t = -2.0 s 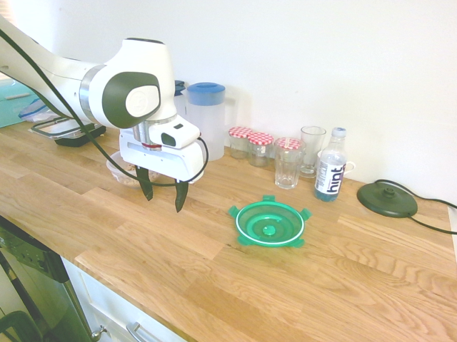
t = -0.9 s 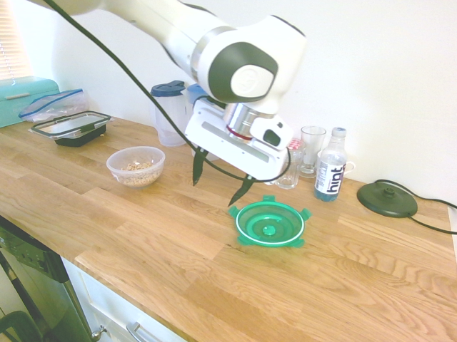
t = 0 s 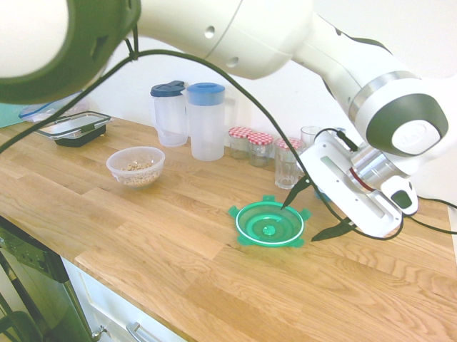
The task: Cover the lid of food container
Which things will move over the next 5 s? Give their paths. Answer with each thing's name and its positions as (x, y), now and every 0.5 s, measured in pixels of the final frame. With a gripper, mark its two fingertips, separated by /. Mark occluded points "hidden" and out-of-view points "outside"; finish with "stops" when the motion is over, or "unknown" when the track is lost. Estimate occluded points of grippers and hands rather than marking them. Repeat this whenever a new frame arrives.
green plastic container lid: (269, 224) (269, 224) (269, 223) (268, 223) (264, 218) (259, 213) (257, 203) (263, 174) (262, 161) (236, 138) (202, 116)
gripper: (313, 236)/(285, 207) (304, 247)/(281, 216) (283, 244)/(265, 213) (276, 246)/(262, 220) (272, 244)/(264, 229) (269, 237)/(268, 236) (276, 216)/(275, 214) (286, 170)/(284, 170) (283, 146)/(281, 146) (244, 116)/(243, 117) (192, 90)/(192, 91)

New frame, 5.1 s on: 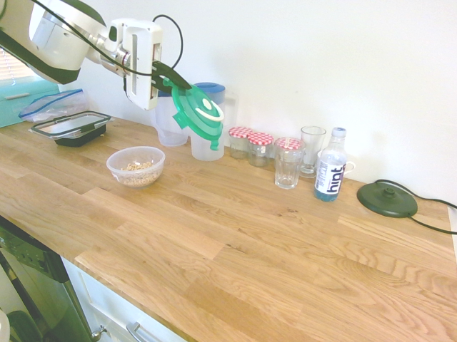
green plastic container lid: (198, 113) (170, 122) (142, 132) (138, 139) (136, 144) (135, 146) (133, 148) (131, 150) (130, 152) stops
gripper: (186, 87)/(186, 89) (152, 94)/(152, 96) (128, 113)/(128, 115) (121, 120)/(121, 121) (120, 127)/(120, 128) (120, 130)/(120, 131) (118, 130)/(119, 131) (108, 132)/(110, 142) (97, 124)/(101, 144) (85, 123)/(85, 147) (96, 95)/(83, 113)

